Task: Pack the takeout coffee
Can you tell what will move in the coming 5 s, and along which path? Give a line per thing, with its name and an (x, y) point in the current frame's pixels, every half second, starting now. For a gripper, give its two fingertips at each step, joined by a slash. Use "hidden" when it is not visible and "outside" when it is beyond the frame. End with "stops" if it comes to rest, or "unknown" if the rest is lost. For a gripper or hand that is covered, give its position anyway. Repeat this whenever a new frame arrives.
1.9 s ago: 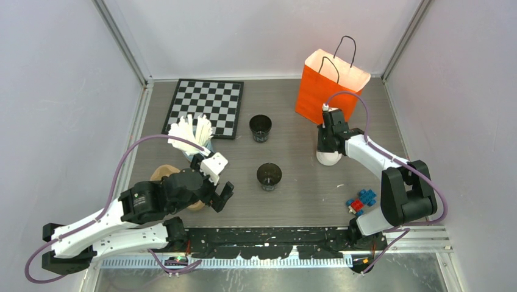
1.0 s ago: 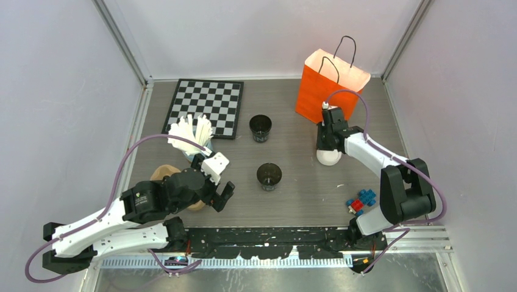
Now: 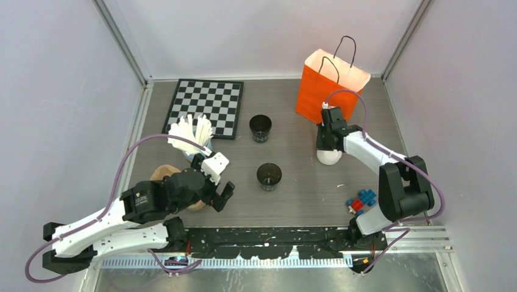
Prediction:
white coffee lid: (328, 154) (328, 154) (327, 153) (327, 153) (327, 153) (327, 153) (327, 153) (327, 153) (307, 150) (288, 151) (279, 155)
robot's left gripper: (214, 173)/(233, 192) (214, 174)/(234, 193) (214, 174)/(234, 193) (214, 174)/(233, 193) (214, 174)/(233, 193) (214, 174)/(233, 193) (214, 174)/(233, 193) (213, 173)/(233, 192) (223, 172)/(241, 191) (257, 169)/(271, 181) (259, 163)/(269, 165)
robot's right gripper: (320, 147)/(320, 147) (322, 145)/(322, 145) (320, 144)/(324, 144) (318, 146)/(322, 146) (318, 147)/(321, 148) (317, 147)/(321, 147) (319, 148)/(319, 148) (322, 144)/(322, 144) (307, 139)/(307, 139) (287, 150)/(287, 150) (284, 154)/(284, 154)

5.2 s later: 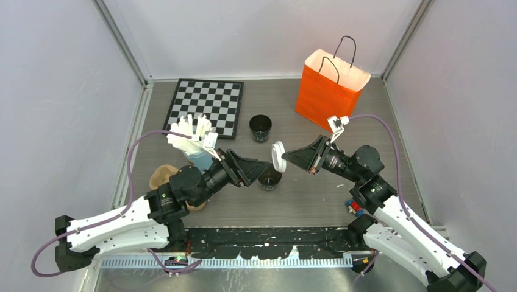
white coffee lid: (279, 156) (276, 159) (274, 160) (274, 161) (273, 161) (269, 161) (256, 163) (260, 173) (268, 175) stops
robot's left gripper: (258, 160)/(268, 162) (251, 159)/(269, 179) (259, 161)/(275, 183) (261, 152)/(276, 170) (266, 153)/(279, 171) (264, 153)/(276, 168) (244, 153)/(261, 165) (253, 162)/(269, 174) (263, 165)/(279, 176) stops
robot's right gripper: (283, 154)/(283, 154) (282, 156)/(282, 156) (280, 158)/(280, 158) (280, 158)/(280, 158) (279, 158)/(279, 158) (279, 157)/(278, 157) (297, 158)/(307, 157) (311, 165)/(326, 165) (319, 168)/(336, 167) stops

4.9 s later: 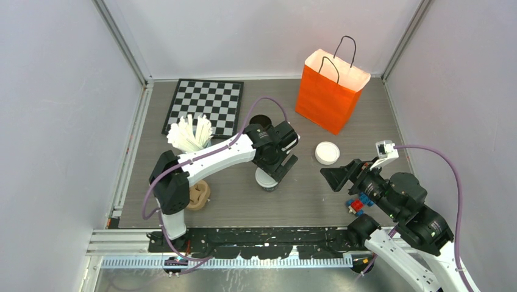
robot's left gripper: (261, 166)/(278, 180) (261, 165)/(278, 179) (266, 164)/(280, 176) (268, 164)/(281, 175) (272, 164)/(283, 173) (274, 149)/(291, 161) (247, 153)/(263, 157) (250, 165)/(263, 167) (253, 168)/(263, 169) (256, 172)/(264, 173) (262, 171)/(267, 172)
robot's right gripper: (321, 168)/(338, 166) (321, 168)/(338, 166) (321, 168)/(338, 166) (320, 169)/(337, 167) (310, 173)/(327, 172) (302, 173)/(317, 174) (285, 174)/(300, 176) (274, 173)/(290, 174) (272, 173)/(287, 173) stops

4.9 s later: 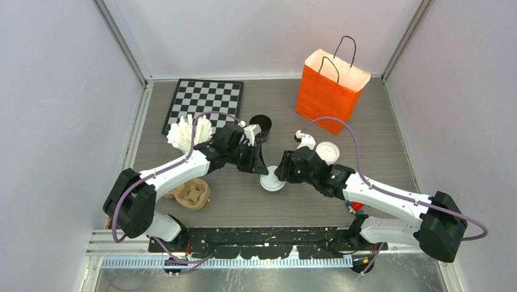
robot's right gripper: (276, 172)/(286, 172) (276, 171)/(287, 171) (279, 171)/(287, 171) (281, 174)/(290, 173) (278, 173)/(283, 172) (278, 178)/(282, 177) (278, 176)/(282, 176) (279, 167)/(285, 167) (285, 162)/(290, 162) (284, 170)/(287, 170) (286, 171)/(288, 171)

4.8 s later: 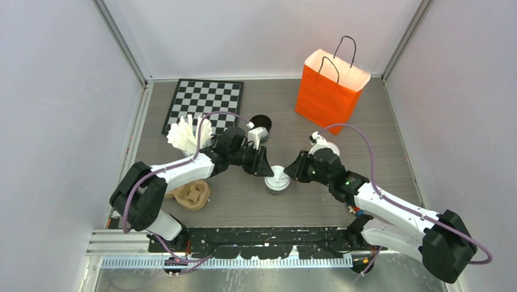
white coffee lid: (277, 178) (277, 178) (278, 179) (279, 180) (279, 182) (280, 183) (281, 184) (290, 187) (302, 189) stops
dark coffee cup: (277, 181) (277, 181) (278, 182) (279, 183) (279, 184) (280, 185) (281, 185) (290, 189) (302, 191) stops
robot's left gripper: (269, 172)/(273, 174) (269, 173)/(273, 175) (269, 175)/(274, 176) (265, 168)/(277, 172) (242, 155)/(261, 164) (207, 164)/(229, 174) (203, 168)/(225, 179) stops
robot's right gripper: (285, 171)/(288, 171) (286, 171)/(288, 172) (285, 170)/(288, 171) (284, 161)/(299, 161) (275, 174)/(295, 168) (269, 178)/(289, 170) (270, 178)/(287, 171) (279, 178)/(297, 172) (299, 175)/(319, 173) (298, 177)/(320, 174) (295, 184)/(318, 178)

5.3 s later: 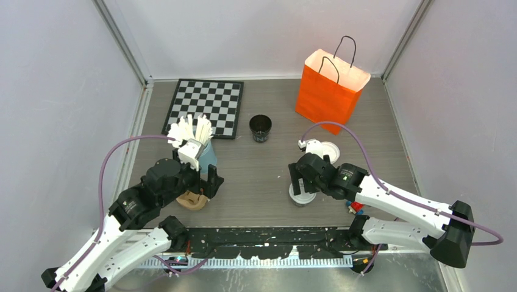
white coffee lid: (302, 191) (298, 191) (299, 193) (301, 195) (301, 195) (301, 194) (301, 194) (304, 191) (302, 194) (292, 203) (292, 203)
robot's left gripper: (201, 167)/(223, 178) (222, 171)/(239, 180) (264, 185)/(274, 187) (277, 186)/(286, 188) (282, 187)/(289, 188) (280, 191)/(286, 192) (284, 187)/(290, 188) (285, 193)/(290, 194) (285, 186)/(292, 189) (270, 181)/(279, 185) (260, 187)/(269, 191)
robot's right gripper: (295, 185)/(317, 179) (295, 186)/(315, 180) (297, 187)/(317, 182) (299, 187)/(318, 183) (300, 190)/(317, 188) (299, 189)/(316, 188) (299, 189)/(316, 188) (299, 190)/(316, 189) (304, 183)/(319, 182) (304, 185)/(317, 182) (308, 180)/(317, 177)

